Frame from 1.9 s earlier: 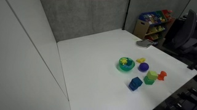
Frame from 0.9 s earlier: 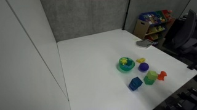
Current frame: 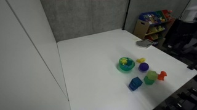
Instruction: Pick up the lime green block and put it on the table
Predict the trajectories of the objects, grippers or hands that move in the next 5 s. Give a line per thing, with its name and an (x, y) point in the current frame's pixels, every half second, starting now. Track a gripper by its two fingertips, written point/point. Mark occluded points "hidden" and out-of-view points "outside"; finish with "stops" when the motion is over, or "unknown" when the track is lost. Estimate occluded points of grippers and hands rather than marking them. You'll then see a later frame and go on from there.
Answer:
lime green block: (152, 75) (152, 75) (152, 75) (152, 75) (152, 75) (152, 75) (151, 74) (147, 71) (143, 68) (133, 67) (128, 67)
gripper: (179, 51)/(169, 52) (169, 62)/(159, 63) (168, 65)/(158, 66) (165, 68)/(155, 68) (160, 72)/(151, 72) (158, 74)/(149, 75) (154, 76)/(148, 76) (152, 74)/(148, 74) (145, 68)/(141, 70) (135, 66)/(131, 68) (128, 66)/(124, 69)

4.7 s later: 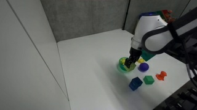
lime green block: (130, 66) (127, 67) (123, 68) (121, 70) (119, 72) (118, 73) (117, 74) stops
gripper: (132, 66)/(128, 68) (126, 67)/(122, 69) (126, 67)/(122, 69) (125, 68)/(122, 71) (121, 72)/(118, 74) (120, 70)/(115, 75) (120, 67)/(114, 72) (123, 62)/(116, 67) (131, 56)/(124, 60) (145, 53)/(137, 57) (159, 47)/(150, 50)

